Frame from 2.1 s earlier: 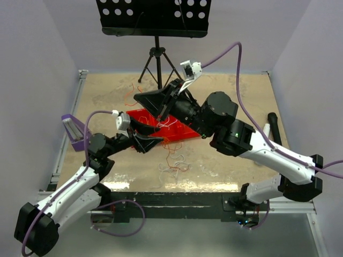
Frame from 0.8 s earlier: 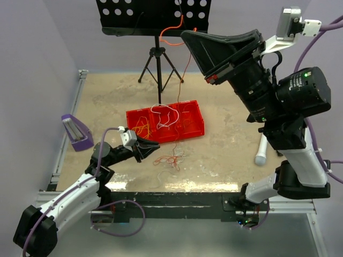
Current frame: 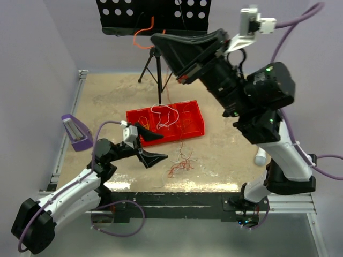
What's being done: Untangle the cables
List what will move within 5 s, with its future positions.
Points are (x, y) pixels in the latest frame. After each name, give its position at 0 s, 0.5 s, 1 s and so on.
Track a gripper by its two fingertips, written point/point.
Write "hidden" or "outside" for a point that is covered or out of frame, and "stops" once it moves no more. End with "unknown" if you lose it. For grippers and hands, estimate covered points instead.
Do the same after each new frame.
long orange cable: (167, 86) (146, 100) (147, 113) (148, 126) (149, 131) (149, 126) (142, 117) (130, 111) (123, 110) (129, 117) (135, 124)
short orange cable: (181, 166) (182, 168) (181, 168) (180, 168) (169, 158) (166, 155) (158, 158) (161, 170) (168, 180) (171, 180) (175, 179)
long white cable: (177, 165) (177, 165) (177, 165) (177, 165) (167, 158) (164, 155) (161, 153) (162, 167) (165, 179) (167, 179) (170, 178)
robot's left gripper: (163, 136)/(168, 155) (166, 133)/(171, 150) (168, 127)/(172, 145) (167, 128)/(167, 128) (161, 105)/(161, 105) (162, 103)/(162, 103) (158, 97)/(158, 97) (148, 81)/(148, 81) (136, 79)/(136, 79) (152, 91)/(152, 91) (154, 101)/(154, 101)
robot's right gripper: (154, 34)/(154, 34) (118, 54)/(118, 54) (108, 79)/(108, 79) (124, 86)/(124, 86) (153, 117)/(168, 106) (154, 132)/(169, 123) (155, 143)/(159, 140) (161, 158)/(164, 157) (164, 160)/(174, 155) (171, 135)/(181, 124) (149, 137)/(158, 119)

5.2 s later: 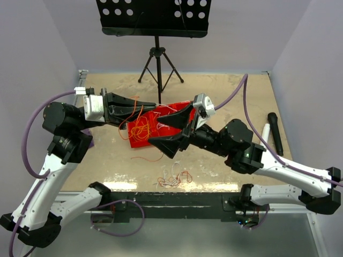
long orange cable: (137, 126) (141, 130) (150, 123) (171, 93) (181, 93) (186, 98) (188, 109) (188, 117) stops
robot's left gripper: (155, 104)/(155, 104) (153, 105)/(153, 105) (150, 99)/(154, 113) (148, 112)/(155, 138) (148, 127)/(152, 151) (148, 125)/(153, 149) (147, 124)/(152, 149) stops
robot's right gripper: (148, 138)/(156, 119) (140, 131)/(145, 120) (155, 107)/(155, 107) (183, 78)/(183, 78) (190, 81)/(190, 81) (197, 79)/(197, 79) (197, 90)/(197, 90) (192, 105)/(192, 105) (200, 111)/(200, 111) (201, 106)/(201, 106) (193, 112)/(193, 112)

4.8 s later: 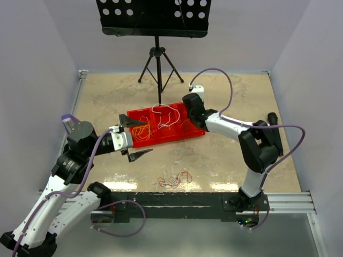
robot's right gripper: (194, 110)/(194, 110) (186, 114)/(191, 114) (183, 99)/(190, 99) (177, 124)/(184, 123) (170, 102)/(177, 101) (174, 109)/(178, 108) (177, 112)/(178, 112) (172, 109)/(172, 109) (169, 125)/(169, 125) (165, 127)/(165, 127) (161, 117)/(166, 115)

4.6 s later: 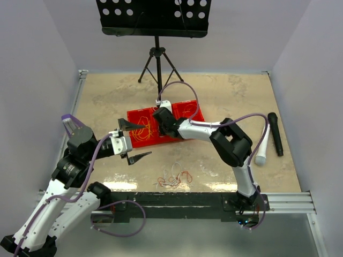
short orange cable: (176, 179) (176, 179) (176, 179) (176, 179) (174, 180) (173, 180) (173, 180) (167, 175) (166, 163) (168, 152) (160, 158)
long white cable: (171, 178) (171, 178) (171, 178) (171, 178) (170, 179) (170, 179) (170, 179) (167, 169) (161, 154) (153, 145) (146, 139)
robot's left gripper: (145, 126)/(152, 151) (148, 131)/(152, 155) (162, 153)/(158, 173) (155, 133)/(158, 153) (153, 131)/(157, 151) (153, 134)/(156, 154) (153, 134)/(156, 155) (155, 134)/(157, 155) (158, 135)/(160, 156) (161, 136)/(162, 158) (161, 126)/(165, 145)
robot's right gripper: (165, 128)/(165, 128) (160, 112)/(166, 111) (180, 137)/(184, 136) (163, 174)/(167, 170) (161, 180)/(162, 179) (162, 167)/(166, 165) (170, 175)/(174, 174) (164, 161)/(164, 161) (162, 142)/(162, 142) (154, 129)/(154, 129) (140, 124)/(140, 124)

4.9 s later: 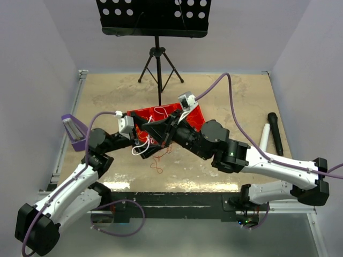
short orange cable: (160, 158) (157, 155) (154, 151) (156, 155) (158, 168) (159, 176) (158, 176) (158, 176) (158, 175) stops
long white cable: (145, 142) (152, 125) (160, 108) (172, 90) (174, 79) (159, 76) (149, 74) (149, 75) (149, 81) (152, 84) (153, 85)
robot's left gripper: (160, 125)/(165, 145) (162, 137)/(165, 150) (162, 142)/(164, 152) (160, 151)/(161, 152) (156, 155)/(155, 166) (156, 145)/(156, 166) (154, 146)/(155, 165) (152, 145)/(154, 164) (151, 143)/(153, 162) stops
robot's right gripper: (143, 125)/(143, 125) (130, 103)/(130, 103) (156, 59)/(156, 59) (175, 42)/(175, 42) (201, 24)/(201, 24) (154, 46)/(154, 45) (149, 43)/(150, 43) (149, 51)/(149, 51) (148, 58)/(148, 58) (153, 64)/(153, 64) (154, 58)/(154, 58)

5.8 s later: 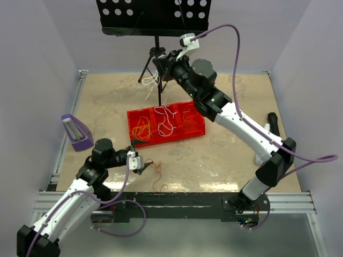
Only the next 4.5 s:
long white cable: (154, 85) (156, 100) (161, 105) (162, 113) (165, 118) (166, 119) (167, 119) (167, 121) (167, 124) (168, 123)
robot's right gripper: (154, 60)/(155, 60) (157, 80)/(157, 80) (164, 86)/(164, 86) (165, 100)/(165, 100) (163, 112)/(163, 112) (163, 120)/(163, 120) (164, 121)/(165, 121) (162, 115)/(167, 113) (159, 114)/(168, 110) (161, 107)/(170, 104)

